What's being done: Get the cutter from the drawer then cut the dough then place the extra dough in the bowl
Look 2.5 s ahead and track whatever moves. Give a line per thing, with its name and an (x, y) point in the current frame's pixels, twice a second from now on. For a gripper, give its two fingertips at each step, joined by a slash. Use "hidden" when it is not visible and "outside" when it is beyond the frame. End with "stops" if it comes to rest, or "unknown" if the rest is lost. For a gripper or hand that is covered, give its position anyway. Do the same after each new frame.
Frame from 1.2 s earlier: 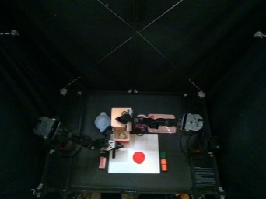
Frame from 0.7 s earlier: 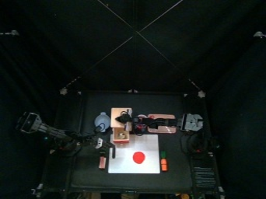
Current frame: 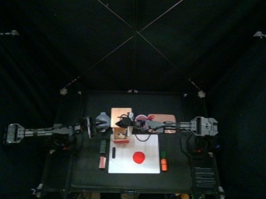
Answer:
robot's left gripper: (106, 121)/(107, 128) (106, 125)/(106, 134) (104, 128)/(104, 137) stops
robot's right gripper: (119, 126)/(119, 126) (120, 135)/(121, 128) (119, 138)/(120, 129) (119, 139)/(119, 131) (118, 137)/(119, 133) (117, 134)/(118, 131)

